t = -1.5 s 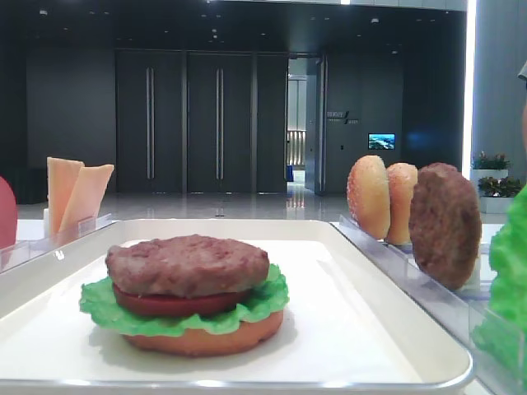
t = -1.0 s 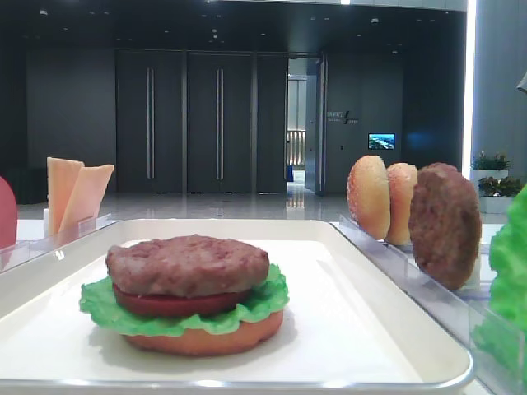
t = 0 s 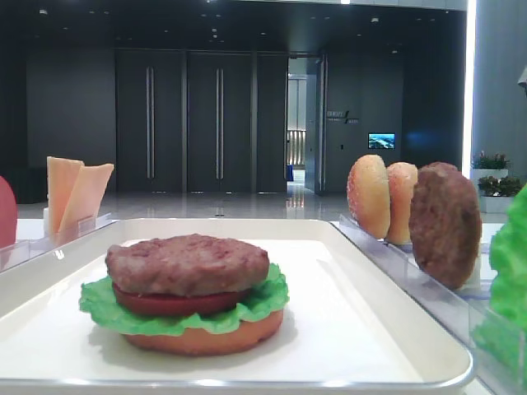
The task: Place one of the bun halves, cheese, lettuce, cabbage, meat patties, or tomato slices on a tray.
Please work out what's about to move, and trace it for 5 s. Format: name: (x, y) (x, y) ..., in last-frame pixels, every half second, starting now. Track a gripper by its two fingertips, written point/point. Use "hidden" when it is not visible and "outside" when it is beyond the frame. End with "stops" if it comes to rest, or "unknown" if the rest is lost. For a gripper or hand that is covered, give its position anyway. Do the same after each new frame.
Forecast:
robot's left gripper: outside outside outside outside outside outside/(46, 113) (38, 123)/(98, 128) (54, 146)/(112, 150) (76, 168)/(132, 168) (77, 184)/(133, 185) (78, 189)/(120, 191)

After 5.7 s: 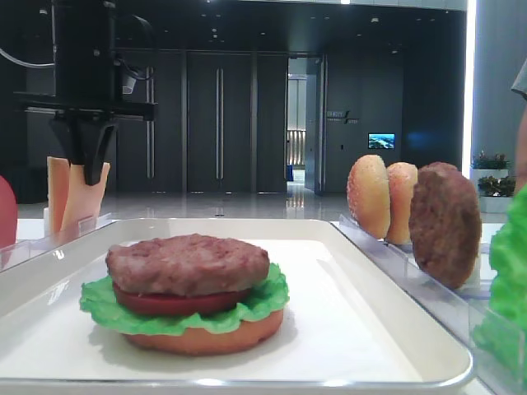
orange cheese slice: (83, 202) (106, 137) (148, 72) (158, 59) (166, 84) (181, 120) (186, 158) (176, 182) (172, 200) (166, 222) (152, 244)
robot's left gripper: (89, 190)/(92, 191) (104, 117)/(108, 117) (152, 56)/(156, 54) (154, 16)/(157, 11) (129, 90)/(133, 85) (182, 93)/(185, 87) (188, 134)/(191, 128) (175, 159)/(179, 154) (173, 190)/(177, 185) (166, 204)/(171, 198) (101, 269)/(169, 205)

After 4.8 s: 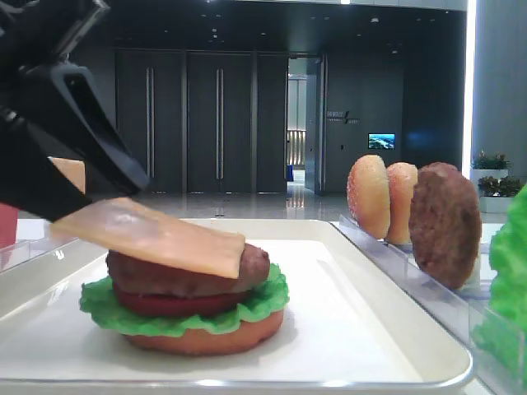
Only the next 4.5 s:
orange cheese slice: (152, 237) (152, 251) stops
robot's left gripper: (131, 243)/(165, 207) (98, 257)/(178, 191) (65, 141)/(133, 85) outside outside stops

